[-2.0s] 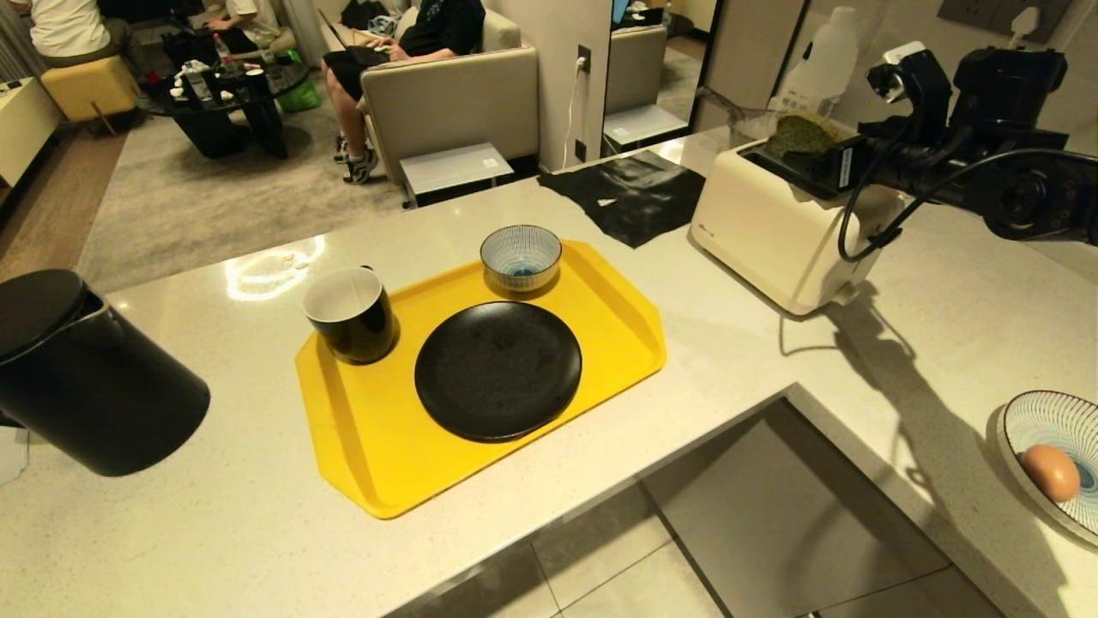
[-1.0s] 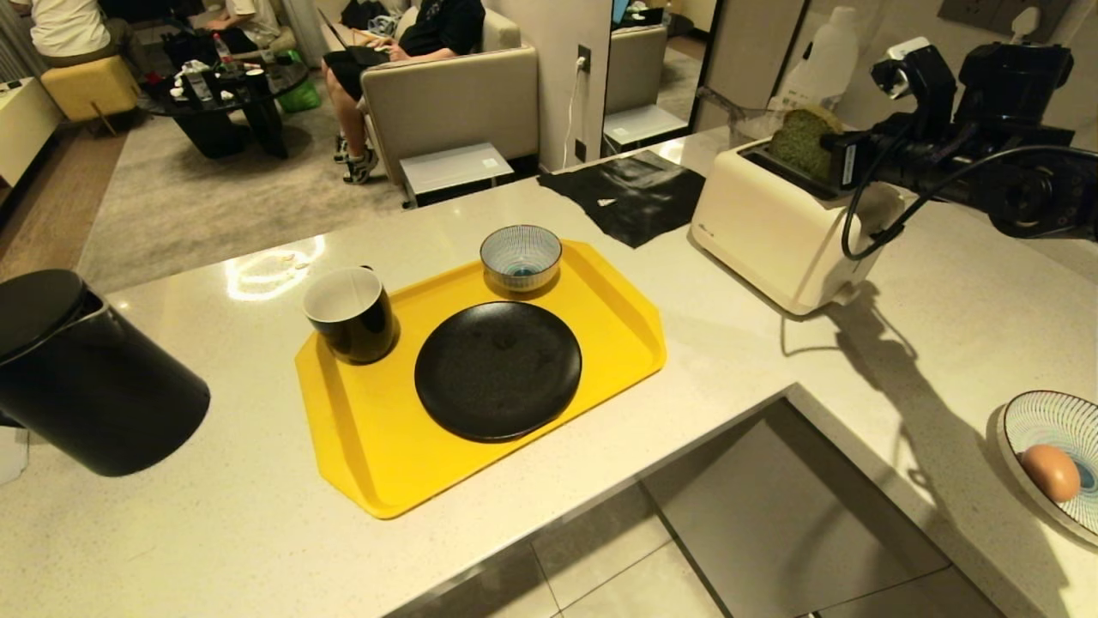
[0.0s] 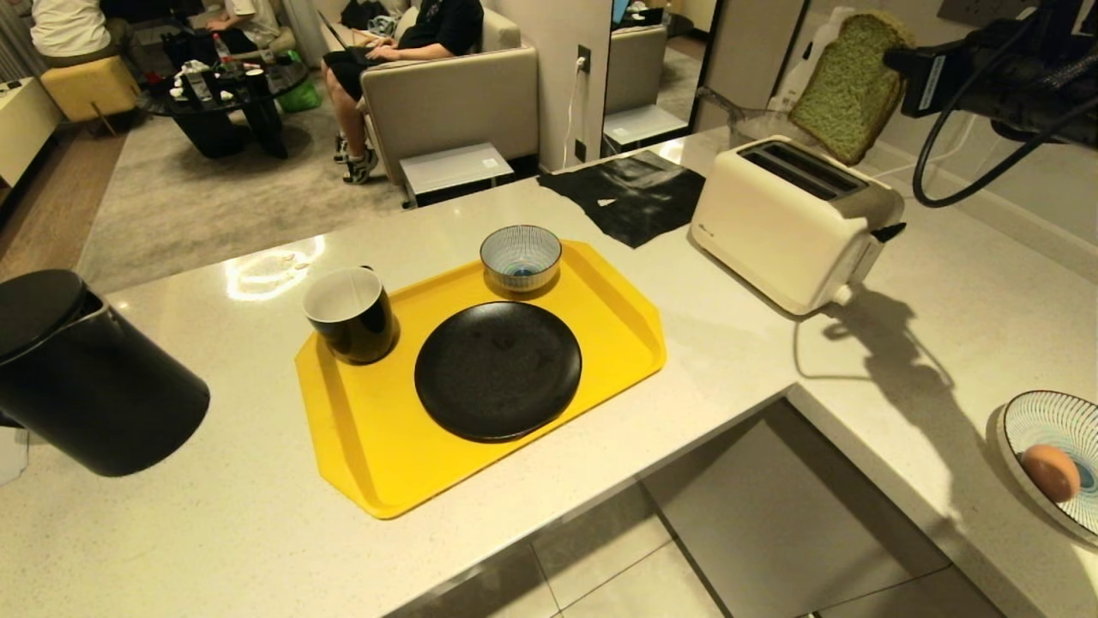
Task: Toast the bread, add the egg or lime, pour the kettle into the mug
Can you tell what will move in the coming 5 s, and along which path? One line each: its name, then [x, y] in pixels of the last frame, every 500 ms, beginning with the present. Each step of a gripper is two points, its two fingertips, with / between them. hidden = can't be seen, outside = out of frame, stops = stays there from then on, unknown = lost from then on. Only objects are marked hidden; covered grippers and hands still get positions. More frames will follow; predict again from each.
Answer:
green bread slice: [851, 88] [875, 64] [828, 97] [834, 130] [839, 149] [839, 153] [842, 151] [849, 147] stops
robot's right gripper: [889, 55]/[892, 54] [923, 24]/[926, 23] [884, 42]/[887, 42] [880, 84]/[883, 84] [882, 107]/[885, 106] [880, 111]/[884, 110] [885, 109]/[888, 108] [892, 107]/[896, 106] [899, 101]/[903, 100] stops

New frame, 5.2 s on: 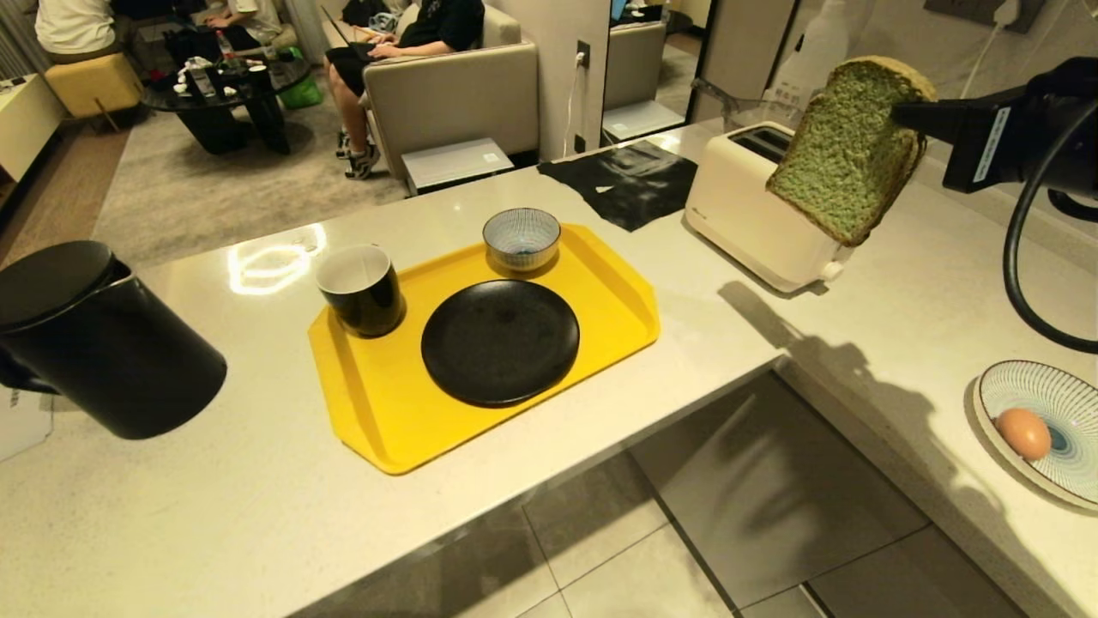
green bread slice: [851, 148] [844, 157] [837, 164] [836, 156] [841, 162] [824, 202] [783, 282] [725, 298] [693, 305] [682, 307] [672, 310]
robot's right gripper: [899, 104]/[903, 103] [896, 111]/[900, 110] [878, 122]/[882, 120] [880, 113]/[884, 111] [879, 117]/[882, 116] [869, 167]/[873, 165] [820, 236]/[823, 234] [759, 259]/[762, 259] [705, 272]/[708, 272] [682, 276]/[685, 276] [685, 273]/[688, 273]

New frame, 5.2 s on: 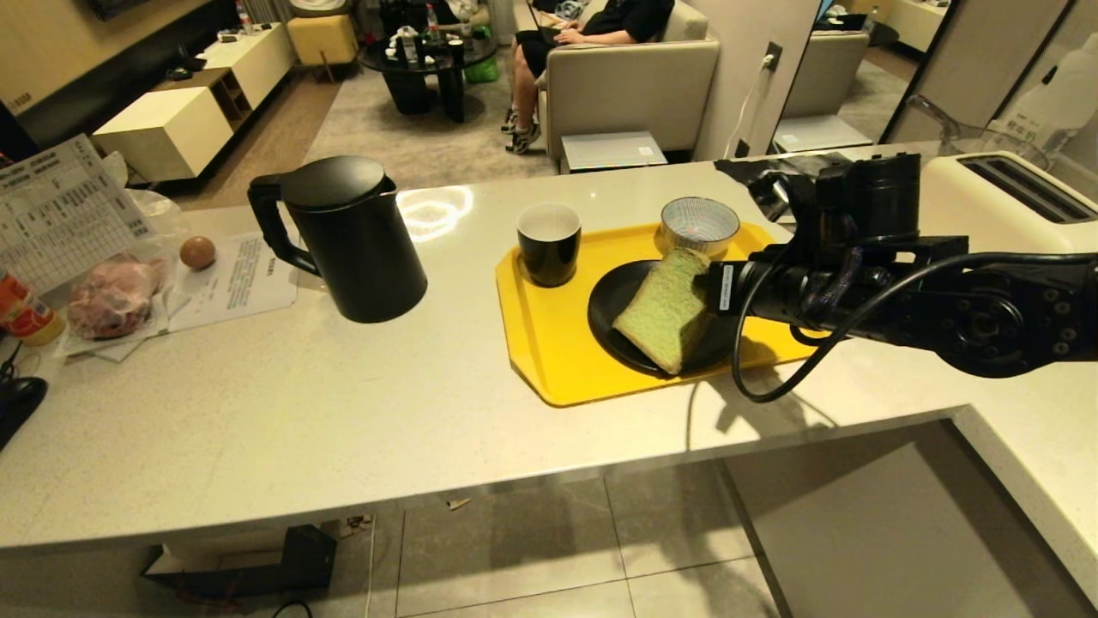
green bread slice: [667, 311] [680, 315] [693, 320] [705, 325] [696, 328] [682, 334] [678, 335] [676, 332] [675, 325] stops
robot's right gripper: [699, 275]/[702, 275] [732, 287]/[734, 287] [742, 295]/[744, 295] [746, 299]/[749, 299] [734, 299]/[736, 298] [720, 311]/[723, 311] [719, 314]/[722, 313] [697, 319]/[730, 307] [672, 318]/[729, 297] [658, 296]/[723, 271] [663, 291]/[732, 266]

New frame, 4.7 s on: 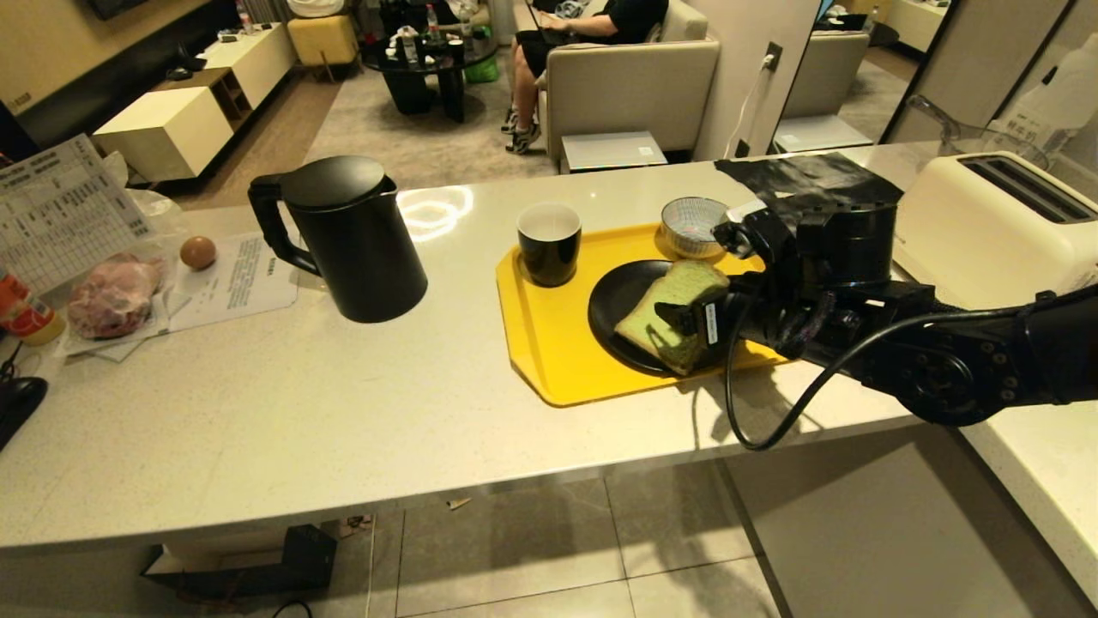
green bread slice: [673, 316] [671, 326] [673, 326] [673, 326] [673, 326] [673, 326] [673, 326] [673, 326] [674, 326] [694, 330] [844, 366]
robot's right gripper: [657, 301]/[724, 275] [673, 284]/[743, 258] [726, 223]/[807, 202] [840, 190]/[938, 182] [892, 156]/[957, 149] [946, 153]/[948, 153] [1020, 168]/[1022, 168] [1034, 175]/[1037, 175] [1037, 165]/[1039, 165] [1035, 164]/[1037, 164] [1025, 161]/[1027, 161]

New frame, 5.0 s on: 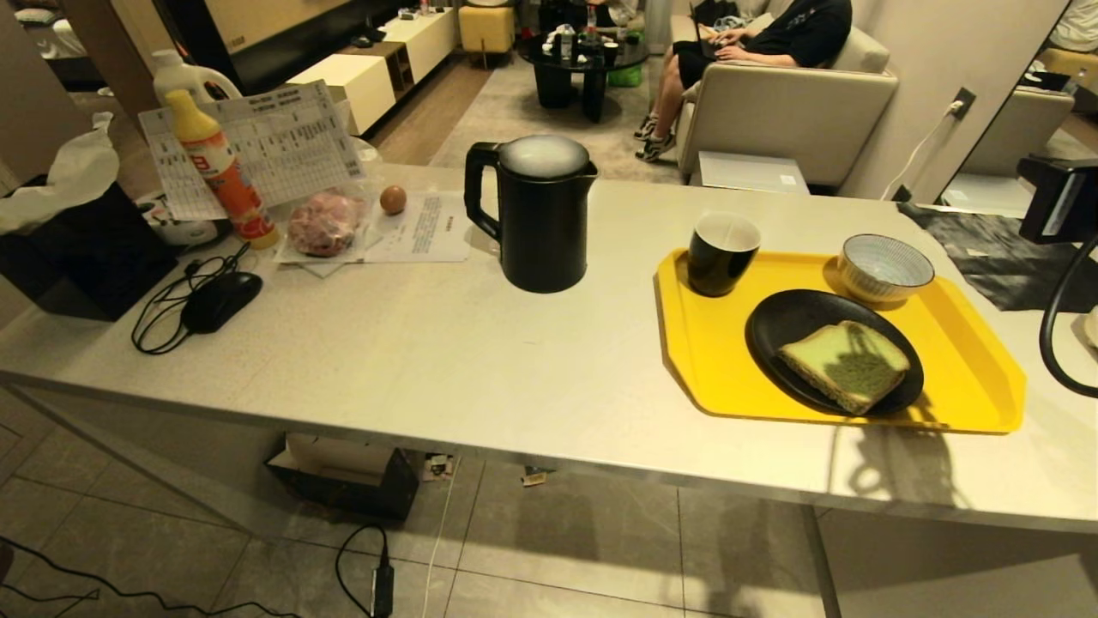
green bread slice: [844, 366] [847, 367] [848, 367] [848, 367] [848, 367] [848, 367] [848, 367] [848, 367] [848, 367] [883, 382] [939, 409]
robot's right gripper: [1025, 161]/[1027, 161] [1025, 162]/[1027, 162] [1008, 211]/[1010, 211] [1029, 250]/[1032, 250] [1010, 320]/[1011, 320] [1001, 323]/[1003, 323] [953, 327]/[955, 327] [922, 311]/[923, 311] [962, 300]/[964, 300] [994, 285]/[996, 285] [995, 280]/[997, 280]

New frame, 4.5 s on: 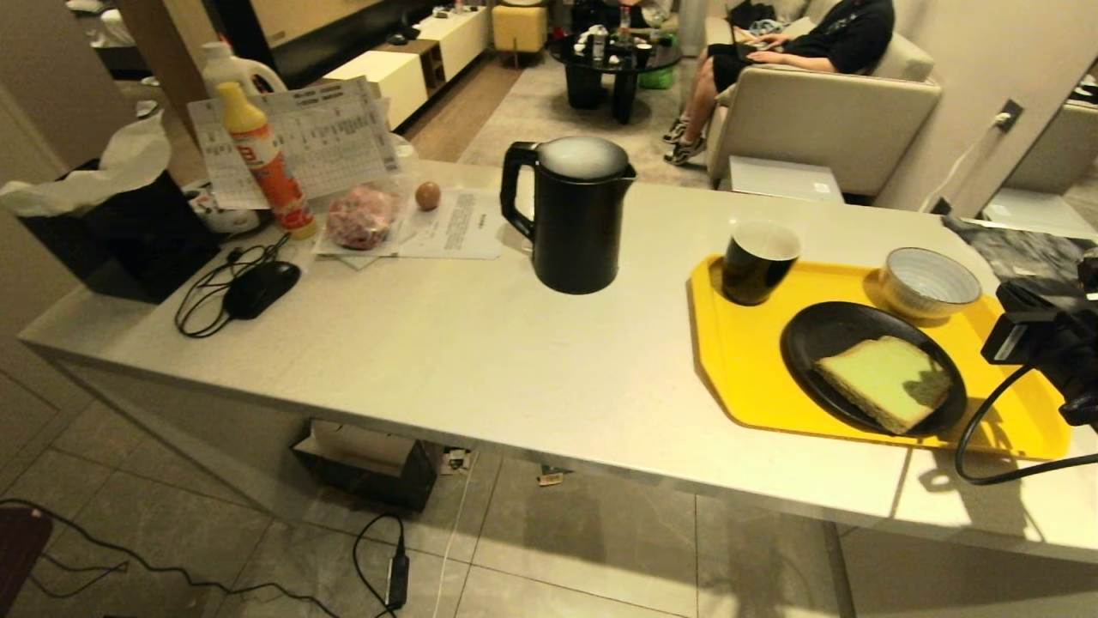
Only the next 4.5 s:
green bread slice: [885, 383] [943, 410] [974, 426] [839, 368] [786, 350] [789, 352] [718, 341] [643, 330] [580, 323] [528, 320]
robot's right gripper: [995, 284]/[996, 284] [996, 280]/[998, 280] [998, 281]/[1000, 281] [1006, 281]/[1008, 281] [1017, 281]/[1019, 281] [1025, 278]/[1027, 278] [1027, 277]/[1029, 277] [1028, 276]/[1030, 276] [1034, 273]/[1036, 273] [1042, 270]/[1044, 270]

